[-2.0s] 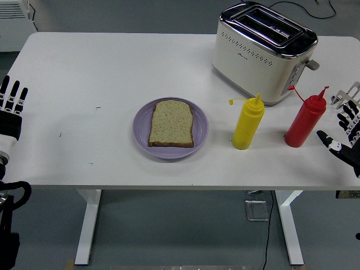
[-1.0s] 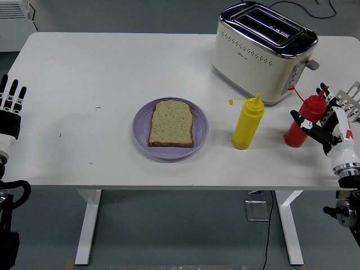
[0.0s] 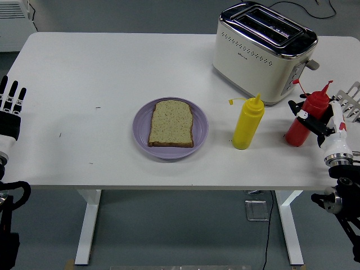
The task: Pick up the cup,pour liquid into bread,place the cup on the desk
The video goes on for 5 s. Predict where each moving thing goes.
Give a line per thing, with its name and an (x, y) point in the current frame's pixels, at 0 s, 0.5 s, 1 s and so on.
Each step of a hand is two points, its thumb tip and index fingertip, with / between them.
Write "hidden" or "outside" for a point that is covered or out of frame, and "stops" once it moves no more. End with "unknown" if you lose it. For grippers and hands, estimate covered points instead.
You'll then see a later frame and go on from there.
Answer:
red squeeze bottle: (308, 117) (316, 120) (317, 115) (328, 80) (301, 35) (256, 41) (253, 45) (255, 45) (269, 28) (295, 16) (330, 33)
right robot hand: (290, 102)/(303, 96) (295, 101)/(308, 102) (298, 94)/(309, 98) (300, 61)/(313, 63) (272, 41)/(283, 24) (231, 62)/(227, 29) (228, 65)/(224, 33) (230, 64)/(226, 34) (242, 46)/(240, 15) (266, 17)/(271, 1) (312, 18)/(316, 6)

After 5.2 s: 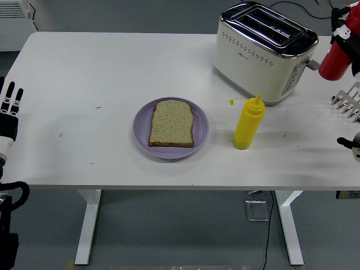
red squeeze bottle: (345, 44) (353, 82) (347, 96) (333, 105) (322, 111) (320, 114) stops
right robot hand: (335, 27)/(335, 10) (356, 59)/(349, 66) (338, 79)/(340, 67) (320, 92)/(322, 80) (309, 100)/(312, 89) (311, 104)/(319, 94) (319, 104)/(347, 87) (330, 116)/(356, 101) outside outside outside

